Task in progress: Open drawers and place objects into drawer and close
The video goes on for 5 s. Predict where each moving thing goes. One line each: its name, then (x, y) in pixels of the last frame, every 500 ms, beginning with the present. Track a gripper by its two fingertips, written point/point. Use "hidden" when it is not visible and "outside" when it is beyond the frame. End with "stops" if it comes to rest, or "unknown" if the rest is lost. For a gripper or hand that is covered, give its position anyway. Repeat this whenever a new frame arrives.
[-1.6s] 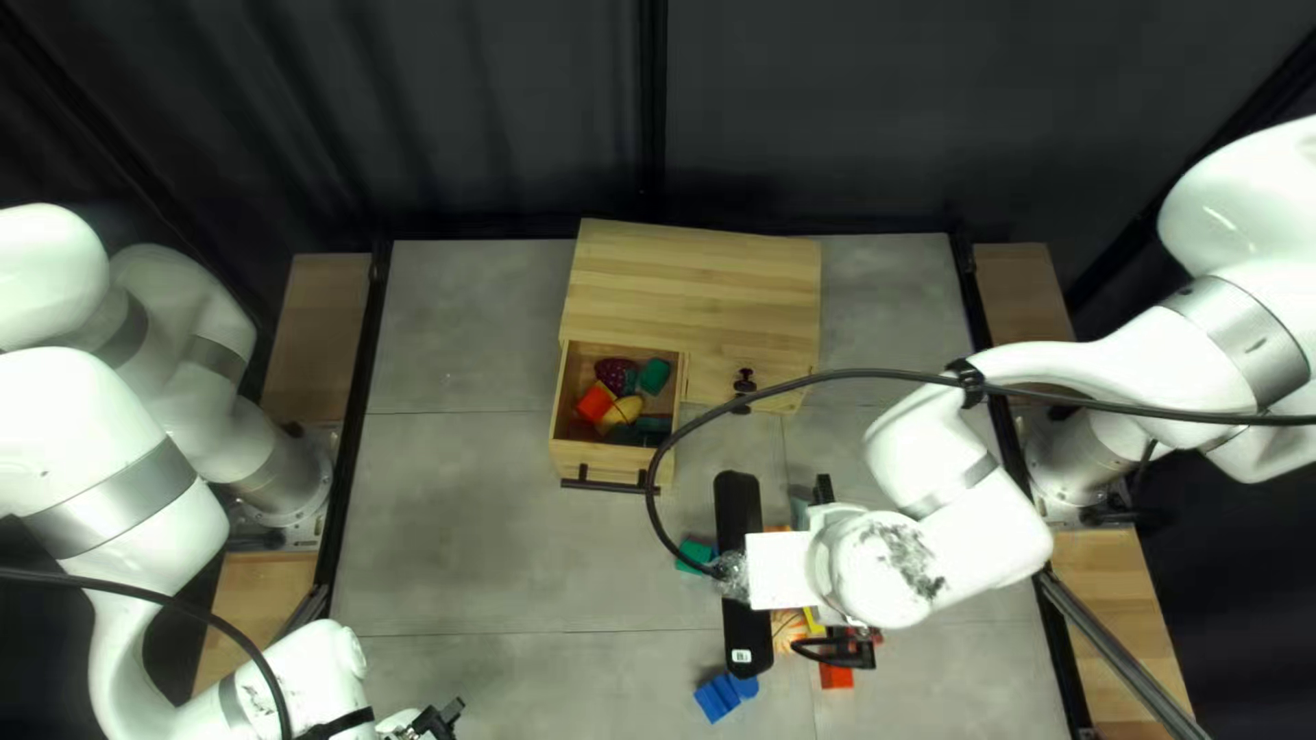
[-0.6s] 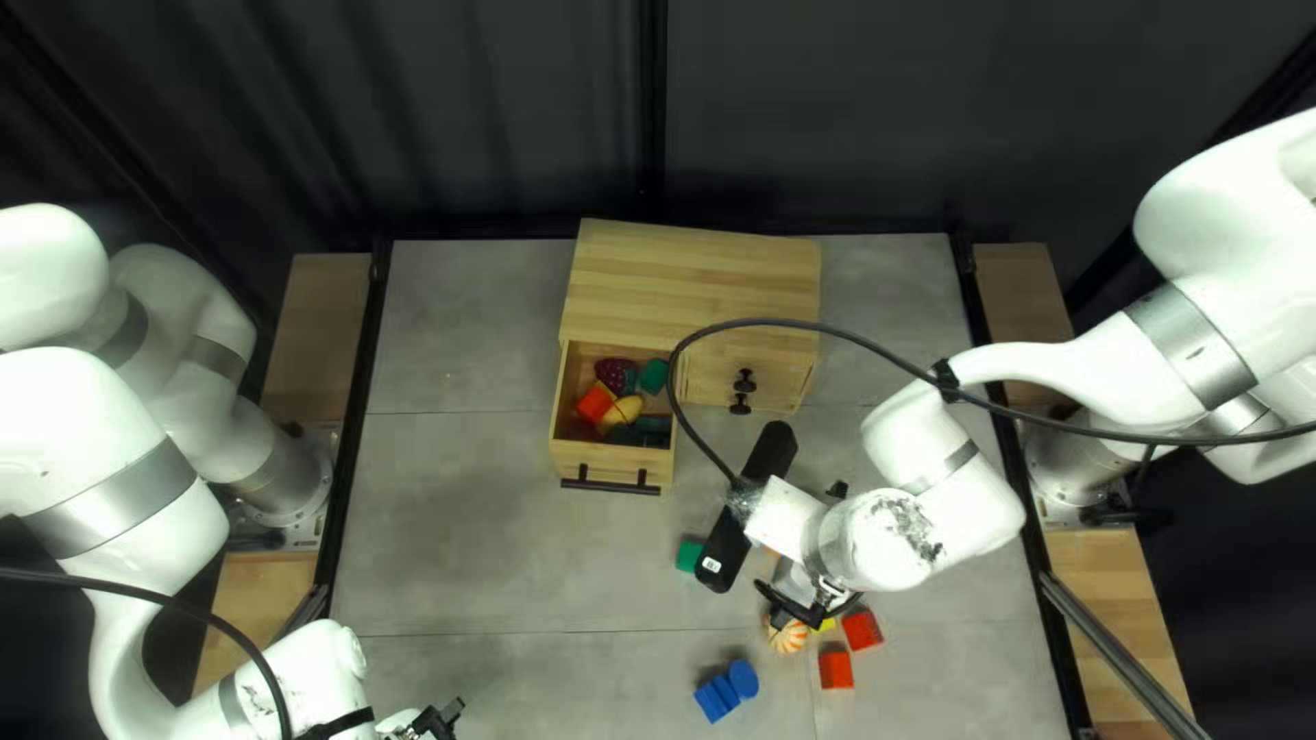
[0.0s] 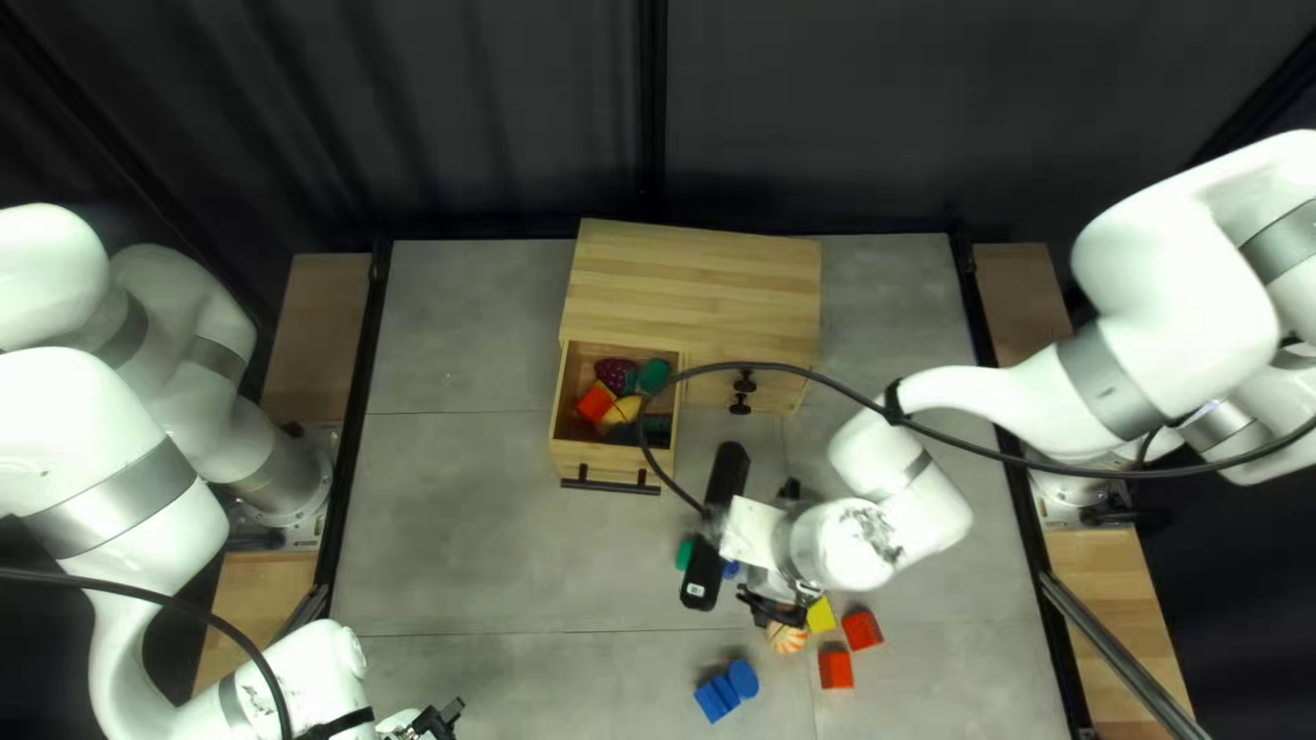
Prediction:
small blue block: (738, 561) (738, 561) (738, 561) hidden hidden hidden hidden hidden hidden (654, 403) (654, 403)
right gripper: (767, 528)/(746, 596) (758, 534)/(741, 588) (748, 540)/(736, 581) (739, 522)/(728, 557) (707, 460)/(692, 495) (657, 388)/(635, 421) (652, 371)/(621, 417) (686, 402)/(643, 466) (739, 488)/(692, 555) (744, 534)/(701, 601) (715, 529)/(682, 587)

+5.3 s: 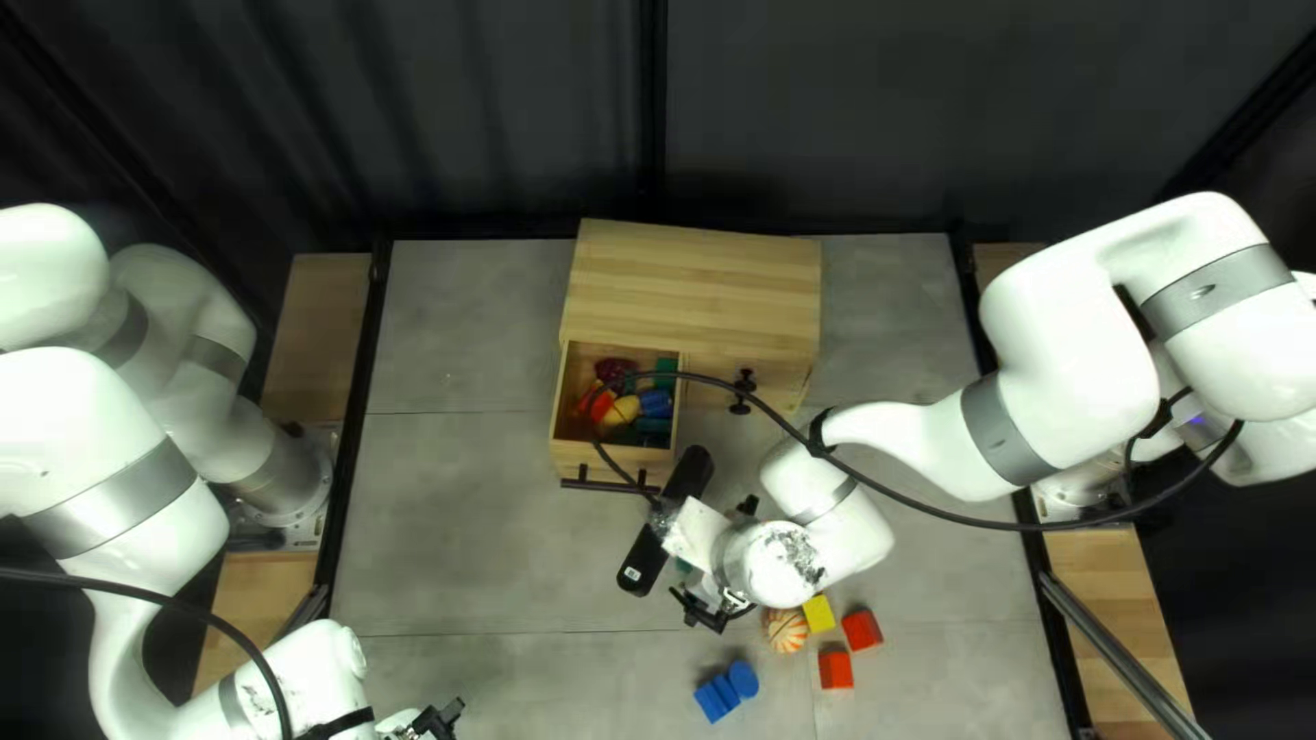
right gripper: (709, 530)/(681, 584) (713, 528)/(691, 568) (697, 483)/(677, 517) (657, 401)/(633, 446) (674, 417)/(644, 482) (753, 502)/(731, 583) (796, 576)/(800, 662) (764, 630)/(797, 708) (742, 637)/(786, 706) (728, 645)/(768, 708) (728, 645)/(757, 691)

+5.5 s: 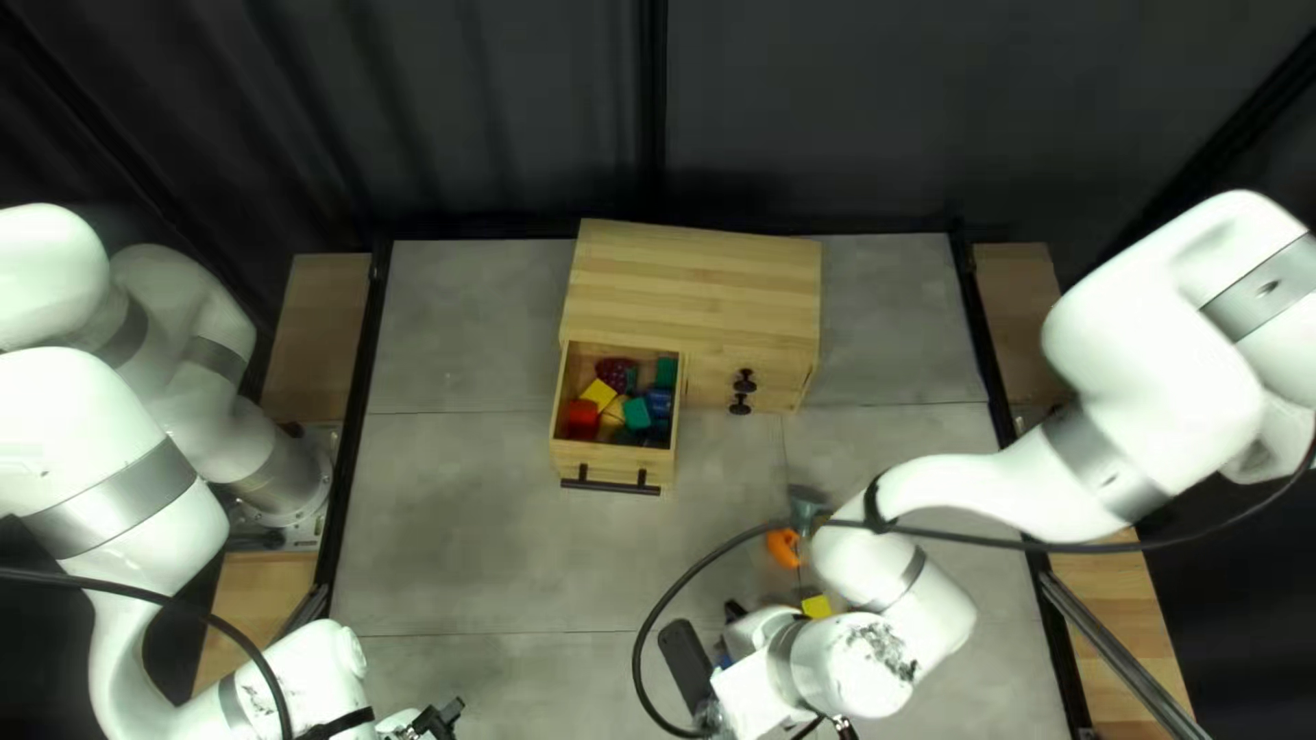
blue cylinder: (736, 658) hidden hidden hidden hidden hidden (600, 425) stops
right gripper: (730, 641)/(748, 670) (721, 561)/(728, 595) (686, 435)/(682, 470) (626, 397)/(621, 436) (623, 391)/(615, 450) (658, 429)/(649, 502) (708, 502)/(705, 585) (760, 585)/(764, 666) (778, 590)/(790, 665) stops

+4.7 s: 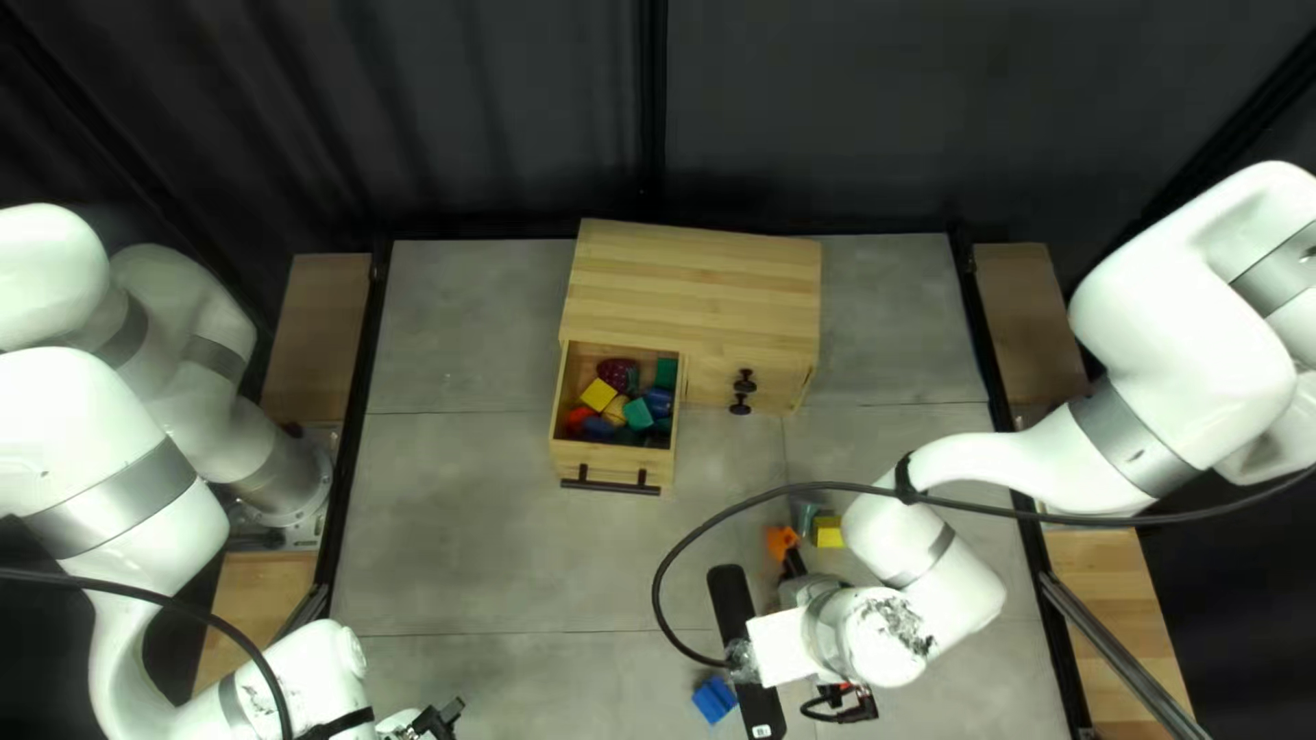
right gripper: (777, 592)/(796, 662) (780, 600)/(794, 655) (781, 600)/(794, 647) (772, 549)/(783, 598) (693, 423)/(687, 475) (691, 442)/(682, 507) (698, 470)/(686, 551) (712, 600)/(741, 670) (703, 659)/(746, 721) (693, 667)/(738, 725) (700, 677)/(731, 719)

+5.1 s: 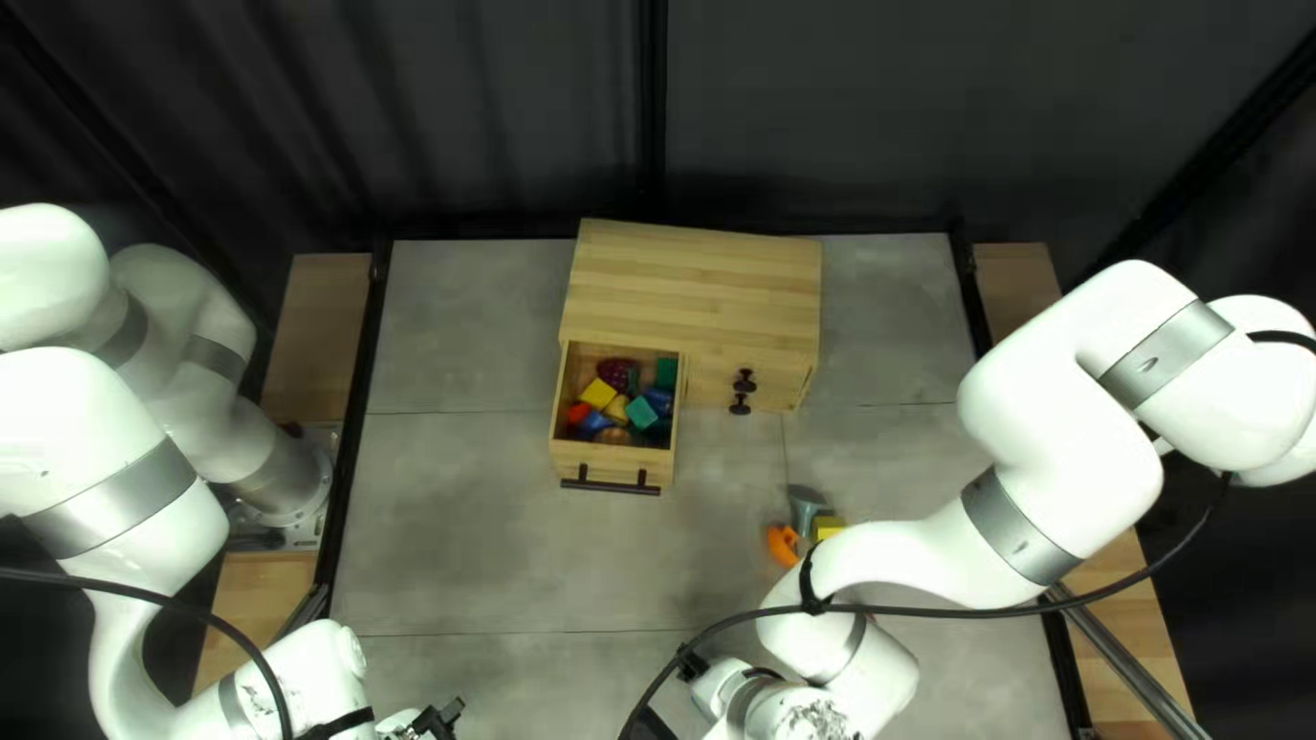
blue cube: hidden (712, 693) (683, 593) (653, 493) (623, 393) (612, 408) stops
right gripper: (701, 678)/(730, 717) (700, 672)/(729, 709) (676, 573)/(692, 613) (652, 474)/(655, 516) (627, 374)/(619, 419) (697, 435)/(673, 504) (792, 489)/(752, 560) (833, 490)/(786, 553) (851, 499)/(793, 543) (854, 509)/(799, 540) (852, 518)/(808, 539)

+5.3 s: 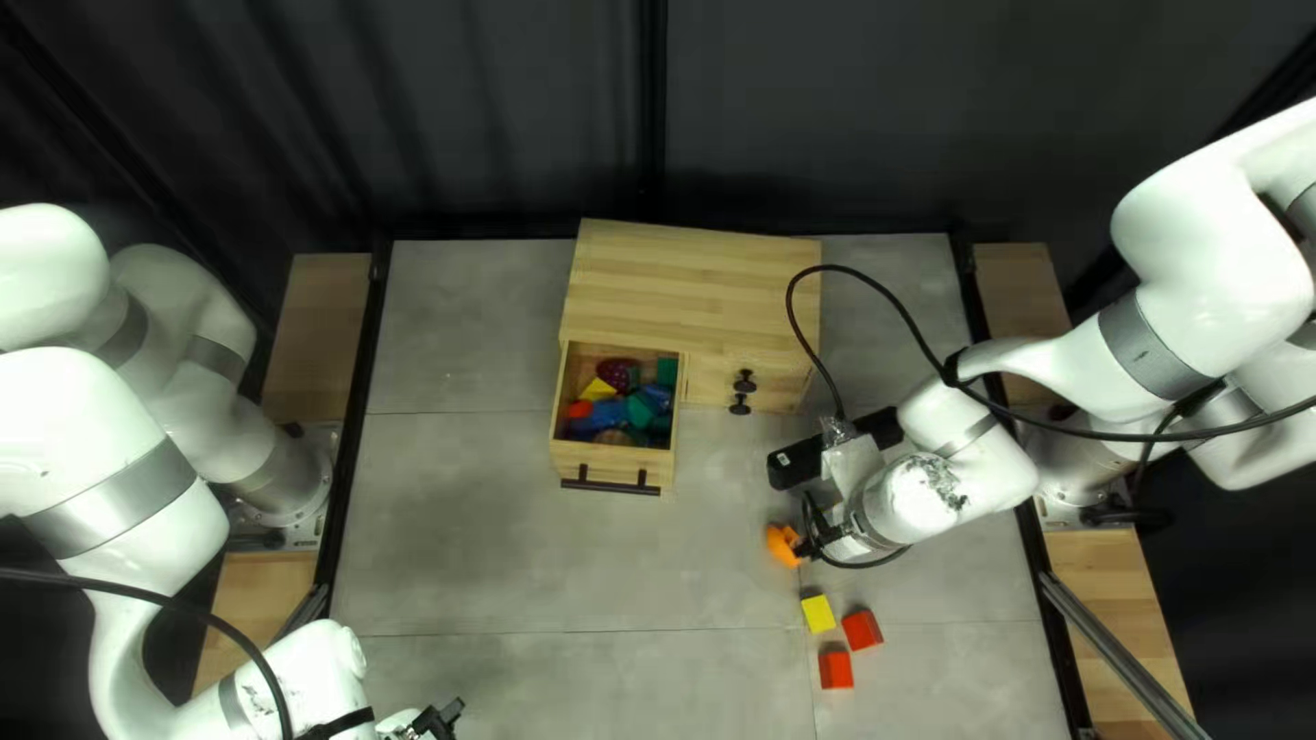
yellow cube: hidden hidden (794, 487) hidden hidden (654, 428) stops
right gripper: (851, 522)/(812, 539) (845, 504)/(808, 523) (810, 475)/(779, 502) (692, 408)/(673, 444) (675, 397)/(645, 462) (748, 462)/(698, 527) (811, 489)/(758, 550) (822, 486)/(784, 550) (818, 483)/(795, 546) (811, 487)/(795, 535) (808, 495)/(800, 520)

